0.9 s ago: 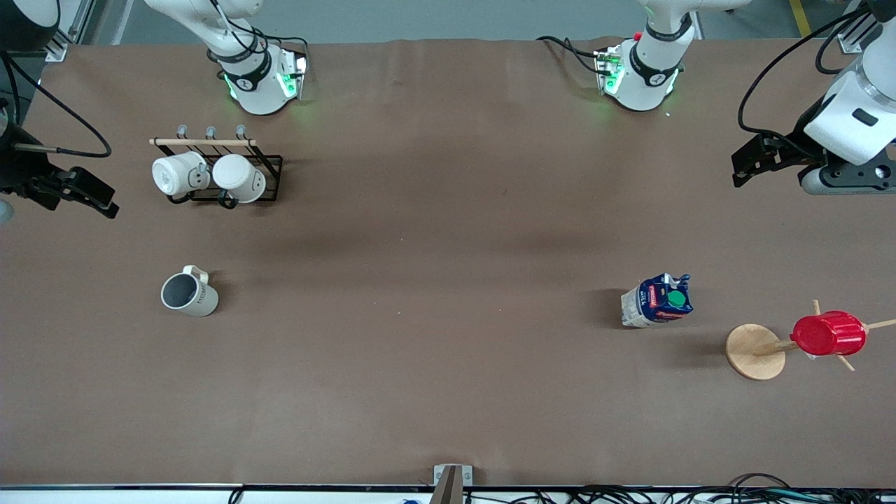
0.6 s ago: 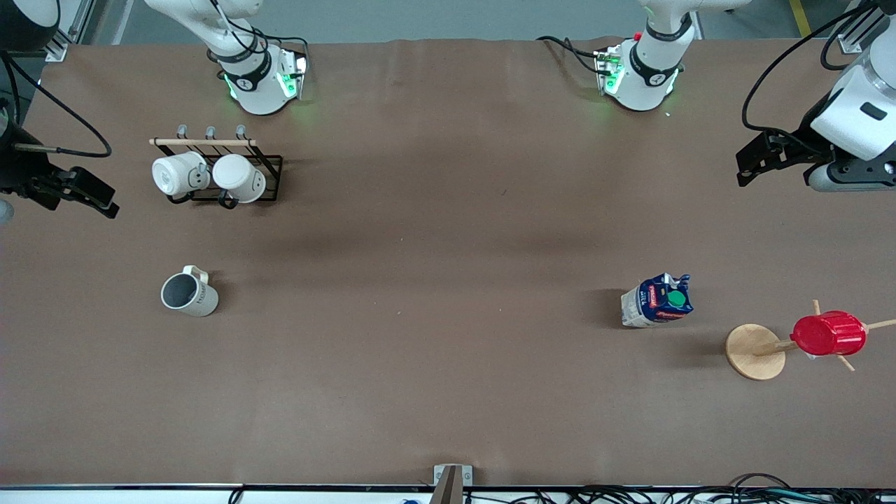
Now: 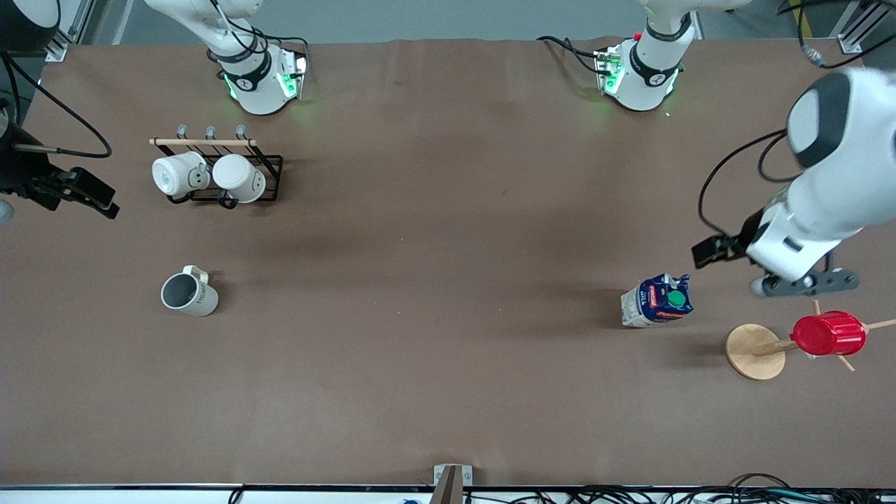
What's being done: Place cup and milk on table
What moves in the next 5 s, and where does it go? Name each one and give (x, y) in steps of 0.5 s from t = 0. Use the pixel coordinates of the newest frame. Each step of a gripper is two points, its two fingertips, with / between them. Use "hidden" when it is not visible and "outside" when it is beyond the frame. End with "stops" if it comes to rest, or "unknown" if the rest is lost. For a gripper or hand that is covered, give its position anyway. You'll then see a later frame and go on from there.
grey mug: (189, 291) (189, 291) (189, 291) (189, 291) (189, 291) (189, 291) (194, 294) (245, 286) (322, 276) (406, 268) (408, 272)
blue and white milk carton: (657, 301) (657, 301) (657, 301) (657, 301) (657, 301) (657, 301) (657, 301) (647, 300) (639, 299) (627, 295) (578, 281)
robot's left gripper: (698, 264)/(748, 260) (658, 289)/(702, 284) (652, 292)/(694, 287) (655, 298)/(697, 294) (654, 298)/(685, 295) (656, 296)/(677, 294) (657, 296)/(675, 295) (648, 296)/(667, 294) (636, 294)/(653, 292) (631, 291)/(649, 289) (574, 275)/(592, 273)
robot's right gripper: (59, 206)/(113, 213) (84, 258)/(131, 267) (115, 300)/(154, 304) (143, 296)/(177, 299) (163, 292)/(191, 294) (175, 294)/(184, 294) (178, 297)/(179, 297) (209, 287)/(211, 287) (324, 268)/(326, 268) (392, 267)/(394, 267) (390, 268)/(400, 270)

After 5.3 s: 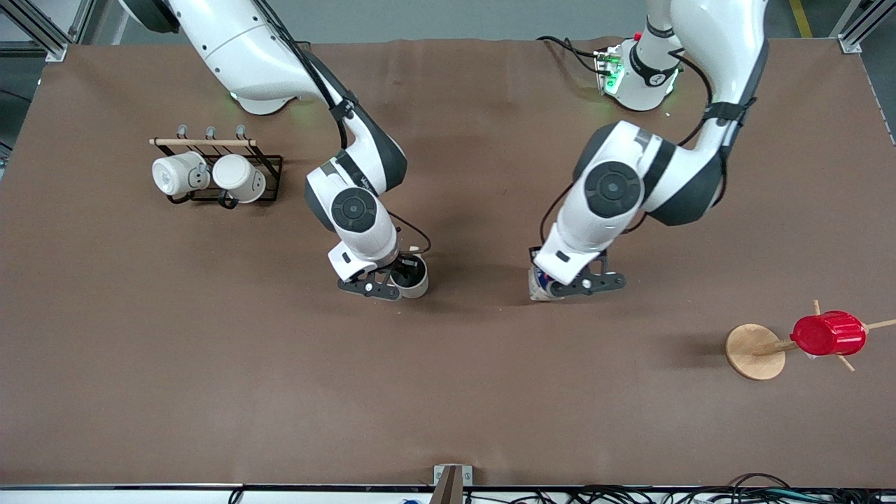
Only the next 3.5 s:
blue and white milk carton: (552, 274) (499, 269) (478, 266) (462, 265) stops
robot's left gripper: (546, 265)/(564, 263) (492, 260)/(510, 259) (454, 254)/(471, 253) (445, 258)/(477, 256) (467, 265)/(511, 259) (612, 280)/(665, 272) (707, 222)/(763, 220) (716, 157)/(774, 158)
robot's right gripper: (382, 270)/(405, 274) (310, 269)/(352, 280) (172, 267)/(220, 276) (76, 234)/(129, 239) (44, 201)/(100, 205) (54, 193)/(110, 195) (61, 187)/(117, 188) (62, 187)/(117, 188)

